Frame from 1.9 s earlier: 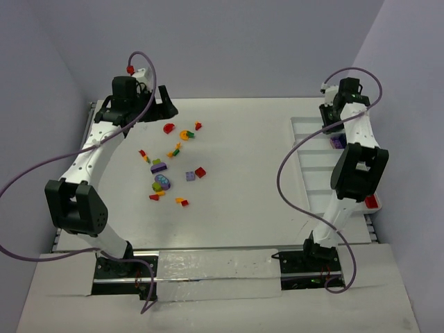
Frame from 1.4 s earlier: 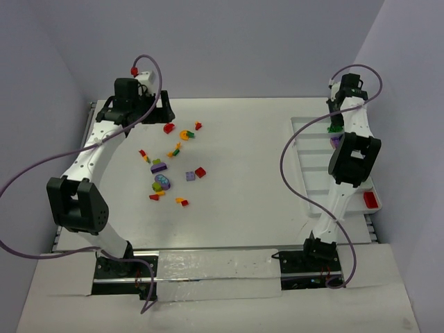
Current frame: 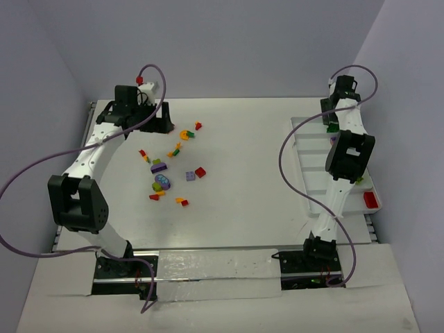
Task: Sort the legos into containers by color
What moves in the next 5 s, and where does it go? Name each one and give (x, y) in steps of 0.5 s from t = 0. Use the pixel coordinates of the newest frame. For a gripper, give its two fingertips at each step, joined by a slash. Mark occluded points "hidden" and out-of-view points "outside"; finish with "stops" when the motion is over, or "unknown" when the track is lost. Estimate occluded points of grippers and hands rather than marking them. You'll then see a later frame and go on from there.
long purple lego brick: (159, 167) (159, 167) (159, 167) (159, 167) (159, 167) (158, 167) (159, 162) (172, 126) hidden hidden (197, 128)
robot's left gripper: (153, 126)/(172, 128) (149, 150)/(161, 157) (154, 142)/(161, 146) (149, 159)/(162, 157) (149, 164)/(161, 161) (151, 167)/(162, 164) (156, 163)/(163, 160) (168, 117)/(174, 113) (191, 114)/(197, 109) (195, 117)/(201, 112) (196, 119)/(201, 114)
robot's right gripper: (329, 124)/(346, 121) (286, 111)/(309, 105) (269, 135)/(289, 129) (269, 135)/(288, 130) (268, 138)/(288, 133) (268, 138)/(288, 133) (259, 140)/(277, 134) (209, 134)/(224, 128) (183, 125)/(200, 120) (191, 124)/(206, 120) (196, 122)/(203, 120)

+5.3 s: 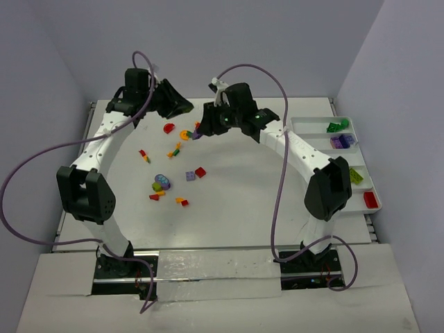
long purple lego brick: (198, 134) (264, 130) (321, 126) (328, 132) (326, 137) (327, 137) (327, 142) (327, 142) hidden hidden (327, 142)
small lime green lego brick: (187, 109) hidden hidden hidden hidden hidden hidden hidden (217, 135) (217, 138) (217, 140)
robot's left gripper: (186, 109)/(191, 104) (180, 101)/(186, 98) (188, 107)/(195, 108) (188, 111)/(195, 112) (188, 111)/(195, 113) (188, 111)/(195, 112) (188, 112)/(195, 113) (207, 123)/(212, 122) (220, 139)/(220, 134) (221, 139)/(221, 134) (224, 142)/(224, 136)
robot's right gripper: (198, 131)/(204, 129) (264, 119)/(272, 118) (323, 121)/(332, 122) (326, 129)/(335, 129) (324, 136)/(332, 135) (325, 134)/(333, 133) (321, 143)/(336, 141) (280, 113)/(295, 108) (233, 134)/(241, 122) (220, 147)/(224, 133) (217, 143)/(219, 138)

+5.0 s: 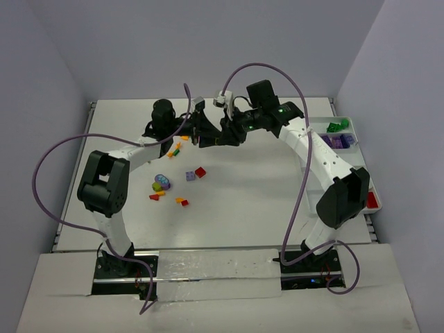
robot's left gripper: (223, 142)/(224, 135) (190, 124)/(197, 113) (166, 124)/(185, 127) (169, 130)/(189, 135) (167, 130)/(188, 136) (167, 131)/(188, 136) (167, 130)/(187, 136) (154, 134)/(174, 137) (153, 165)/(169, 171) (149, 185)/(160, 191) (152, 181)/(162, 186)
robot's right gripper: (217, 143)/(219, 138) (253, 150)/(257, 145) (336, 170)/(342, 169) (346, 178)/(352, 178) (354, 176)/(360, 175) (362, 174)/(368, 173) (352, 173)/(367, 169) (303, 148)/(323, 141) (268, 147)/(287, 140) stops

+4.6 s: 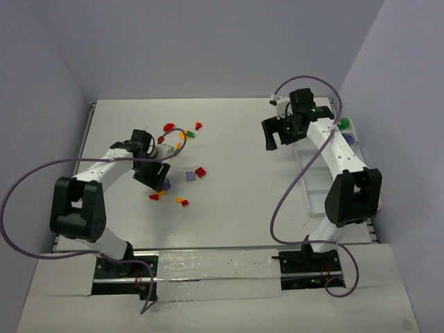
purple oval lego with blue pattern: (162, 182) (163, 181) (164, 179) (177, 157) (212, 165) (217, 166) (221, 166) (269, 146) (316, 133) (329, 136) (325, 136)
robot's left gripper: (149, 184)/(160, 190) (153, 182)/(162, 187) (156, 183)/(162, 186) (169, 160)/(174, 165) (203, 167)/(207, 174) (208, 166)/(212, 173) (208, 168)/(212, 175) (190, 172)/(195, 179) (192, 167)/(196, 174) (191, 165)/(195, 171) (189, 164)/(194, 170)
robot's right gripper: (267, 149)/(286, 141) (267, 149)/(286, 141) (267, 150)/(285, 142) (244, 150)/(259, 149) (220, 152)/(229, 153) (215, 161)/(220, 163) (217, 163)/(219, 165) (275, 129)/(280, 130) (318, 133)/(326, 133) (324, 135)/(331, 134) (319, 135)/(326, 134)

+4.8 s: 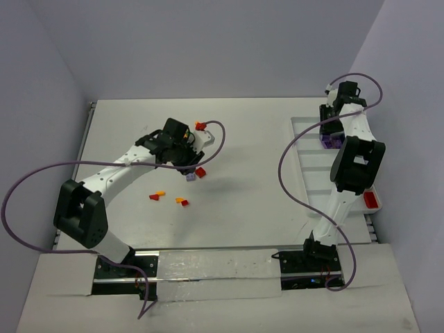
lime green square lego brick: hidden hidden hidden hidden hidden (207, 156) (205, 152) (202, 150) (202, 150) (207, 151) (316, 166)
robot's left gripper: (189, 165)/(194, 171) (189, 163)/(194, 169) (189, 162)/(193, 167) (188, 162)/(193, 167) (189, 162)/(194, 167) (205, 154)/(209, 155) (205, 156)/(205, 149) (204, 152)/(204, 144) (207, 154)/(207, 146) (202, 155)/(203, 135) (178, 131)/(196, 130)
robot's right gripper: (321, 133)/(329, 133) (315, 139)/(323, 139) (315, 140)/(322, 140) (318, 140)/(326, 140) (316, 141)/(332, 139) (278, 123)/(294, 117) (225, 148)/(233, 137) (207, 160)/(213, 148) (204, 154)/(210, 145) (209, 155)/(211, 151) (314, 165)/(319, 163)

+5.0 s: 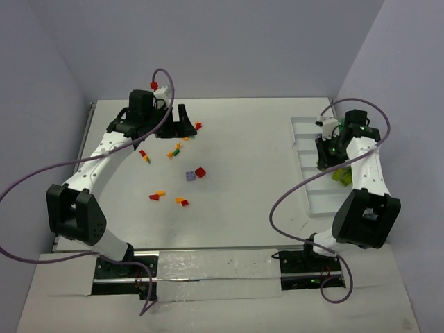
lime green square lego brick: (323, 167) (324, 174) (320, 179) (318, 181) (318, 181) (318, 181) (318, 181) (318, 181) hidden hidden (318, 181)
lavender square lego brick: (190, 176) (190, 176) (190, 176) (190, 176) (190, 176) (190, 175) (197, 168) (217, 160) (221, 162) (223, 162) (271, 143)
robot's left gripper: (177, 132)/(195, 131) (168, 136)/(187, 141) (158, 142)/(177, 146) (163, 162)/(174, 171) (183, 165)/(187, 179) (190, 173)/(191, 181) (197, 163)/(199, 170) (214, 158)/(217, 164) (222, 160)/(224, 167) (221, 159)/(224, 166) (189, 141)/(202, 154)
robot's right gripper: (319, 167)/(324, 166) (325, 177)/(330, 175) (313, 181)/(323, 178) (300, 171)/(317, 166) (291, 158)/(308, 154) (287, 157)/(304, 153) (247, 158)/(259, 158) (228, 162)/(235, 166) (223, 161)/(227, 165) (224, 162)/(225, 163) (283, 137)/(286, 138)

